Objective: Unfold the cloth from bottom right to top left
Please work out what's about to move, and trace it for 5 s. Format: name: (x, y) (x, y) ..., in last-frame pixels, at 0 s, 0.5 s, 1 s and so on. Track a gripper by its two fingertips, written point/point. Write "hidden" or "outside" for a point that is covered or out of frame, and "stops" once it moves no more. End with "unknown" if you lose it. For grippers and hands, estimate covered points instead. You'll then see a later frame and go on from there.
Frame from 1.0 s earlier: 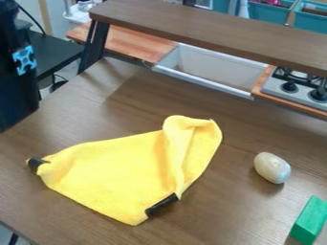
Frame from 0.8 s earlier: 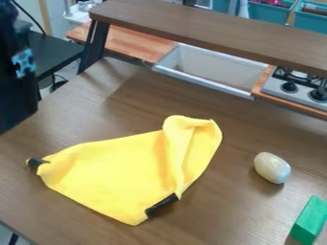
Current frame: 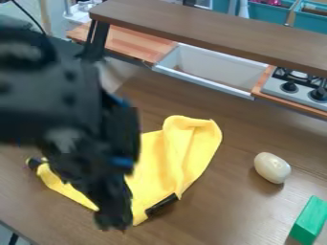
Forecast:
yellow cloth with black tape: (130, 169) (130, 169) (130, 169) (130, 169) (130, 169) (131, 171) (131, 172) (131, 172) (128, 171) (122, 165) (117, 158)
black robot gripper: (64, 182)/(101, 225) (95, 188)/(128, 233) (118, 190)/(146, 228) (134, 192)/(159, 226) (140, 197)/(159, 223) (140, 206)/(147, 215) (134, 200)/(138, 205) (114, 181)/(119, 185) (89, 146)/(95, 151) (80, 114)/(86, 119) (79, 91)/(84, 97)

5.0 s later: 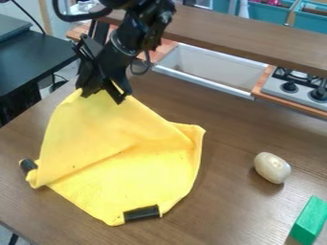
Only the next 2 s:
yellow cloth with black tape: (117, 158) (115, 153) (113, 149) (110, 149) (108, 148)
black robot gripper: (79, 91)/(84, 97) (80, 81)/(85, 86) (82, 70)/(89, 77) (79, 67)/(88, 78) (76, 63)/(87, 78)

